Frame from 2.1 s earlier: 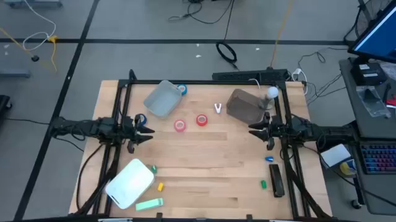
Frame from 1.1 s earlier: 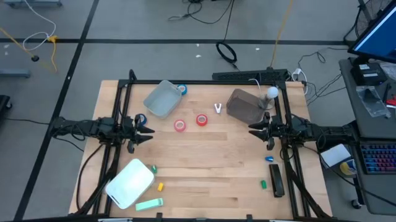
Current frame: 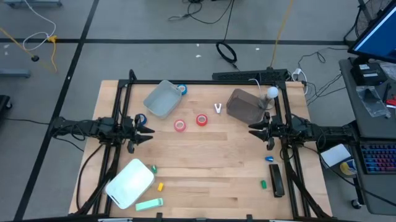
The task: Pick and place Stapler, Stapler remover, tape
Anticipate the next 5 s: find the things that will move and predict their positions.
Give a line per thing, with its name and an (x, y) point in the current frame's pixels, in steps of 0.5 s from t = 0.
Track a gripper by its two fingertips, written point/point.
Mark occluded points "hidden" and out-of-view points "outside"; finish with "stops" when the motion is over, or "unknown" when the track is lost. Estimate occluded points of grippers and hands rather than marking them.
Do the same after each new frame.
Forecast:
robot's left gripper: (155, 132)/(154, 138) (155, 131)/(154, 136) (155, 127)/(155, 133) (155, 127)/(155, 133) (155, 126)/(155, 132) (155, 124)/(155, 130) (155, 124)/(155, 130) (155, 124)/(155, 130) (153, 117)/(155, 122) stops
robot's right gripper: (249, 131)/(249, 127) (249, 131)/(249, 127) (249, 131)/(249, 127) (249, 131)/(249, 127) (252, 128)/(251, 123) (239, 120)/(240, 115) (216, 87)/(219, 81) (203, 76)/(205, 72) (202, 80)/(204, 75) (198, 101)/(198, 96) (203, 115)/(202, 109)

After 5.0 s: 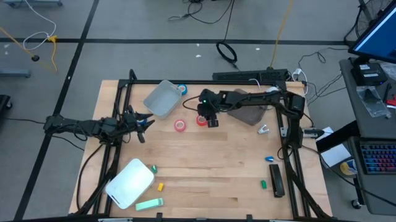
red tape roll: (202, 120) (202, 120) hidden hidden hidden (179, 134) (178, 133) (177, 129) (175, 126) (173, 124) (171, 119)
robot's left gripper: (154, 115)/(156, 120) (154, 115)/(156, 121) (154, 116)/(156, 121) (154, 116)/(156, 122) (154, 116)/(156, 121) (157, 118)/(159, 124) (164, 121)/(165, 127) (175, 122)/(176, 129) (176, 120)/(176, 124) (174, 118)/(174, 119) (171, 114)/(172, 115)
robot's right gripper: (204, 116)/(203, 109) (203, 125)/(201, 118) (203, 126)/(202, 119) (203, 127)/(202, 123) (196, 124)/(196, 123) (184, 138)/(183, 137) (179, 137)/(178, 136) (178, 134)/(177, 133) (177, 133)/(176, 131) (177, 132)/(175, 125) (196, 130)/(195, 123)

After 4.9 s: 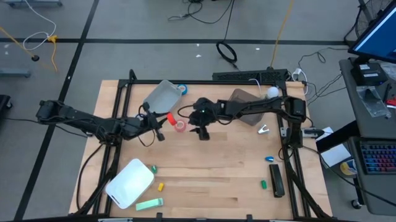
red tape roll: (171, 119) (171, 119) (168, 129) (160, 140) (147, 158) (137, 173) (135, 176) (136, 176) (136, 175) hidden (139, 171)
robot's left gripper: (171, 114)/(172, 115) (171, 114)/(172, 115) (169, 125)/(169, 126) (160, 136)/(160, 137) (142, 156)/(143, 157) (132, 171)/(133, 172) (129, 172)/(130, 172) (134, 173)/(135, 174) (131, 169)/(134, 171) (129, 172)/(132, 175) (146, 150)/(148, 153)
robot's right gripper: (190, 131)/(189, 124) (218, 135)/(219, 129) (225, 140)/(226, 134) (221, 136)/(222, 129) (221, 132)/(222, 125) (221, 131)/(222, 125) (219, 130)/(220, 123) (219, 130)/(220, 123) (219, 130)/(220, 123) (218, 129)/(219, 122) (215, 120)/(217, 113)

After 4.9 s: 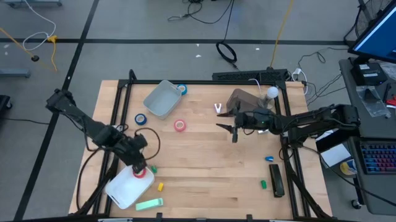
robot's left gripper: (145, 158)/(147, 160) (149, 124)/(151, 128) (157, 103)/(159, 107) (176, 74)/(178, 77) (190, 67)/(192, 69) (190, 74)/(192, 76) (191, 81)/(193, 83) (191, 85)/(193, 86) stops
robot's right gripper: (216, 123)/(216, 115) (209, 117)/(211, 110) (209, 117)/(210, 110) (210, 111)/(212, 104) stops

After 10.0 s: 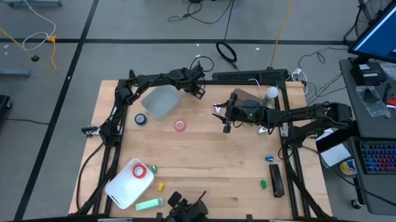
robot's left gripper: (190, 87)/(195, 90) (193, 88)/(196, 90) (193, 88)/(196, 91) (192, 89)/(195, 91) (193, 90)/(196, 92) (196, 92)/(196, 92) (196, 92)/(196, 92) (195, 92)/(195, 92) (196, 91)/(196, 92) (199, 110)/(198, 110) (201, 112)/(201, 113)
robot's right gripper: (212, 113)/(213, 106) (212, 113)/(213, 106) (211, 113)/(213, 105) (211, 112)/(213, 105) (211, 112)/(213, 104) (211, 111)/(213, 104) (211, 111)/(213, 104) (214, 104)/(217, 97) (215, 108)/(218, 101) (209, 114)/(211, 107) (209, 119)/(211, 111)

